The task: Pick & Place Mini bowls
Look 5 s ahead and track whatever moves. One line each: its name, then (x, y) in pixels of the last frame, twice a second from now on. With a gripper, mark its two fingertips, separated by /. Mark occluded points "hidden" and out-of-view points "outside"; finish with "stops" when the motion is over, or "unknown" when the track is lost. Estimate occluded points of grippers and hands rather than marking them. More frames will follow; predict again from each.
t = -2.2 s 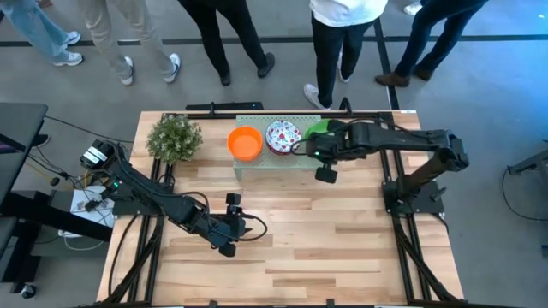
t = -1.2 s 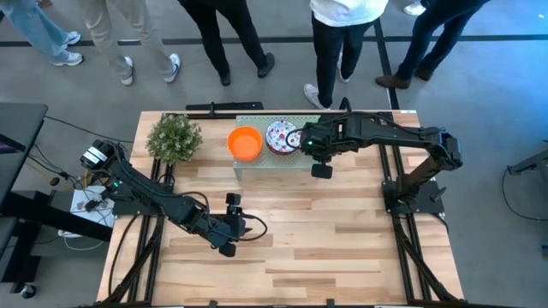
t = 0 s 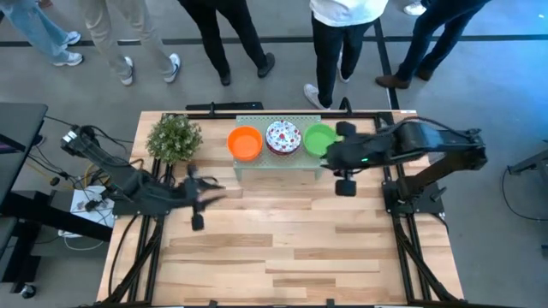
robot's left gripper: (228, 191)/(229, 198) (214, 178)/(216, 183) (206, 167)/(207, 172) (211, 188)/(211, 193) (209, 177)/(209, 182) (209, 178)/(209, 182) (211, 181)/(211, 186) (214, 183)/(214, 188) stops
robot's right gripper: (320, 166)/(320, 159) (327, 172)/(327, 166) (334, 182)/(334, 175) (341, 180)/(341, 174) (342, 176)/(342, 170) (344, 182)/(343, 177) stops

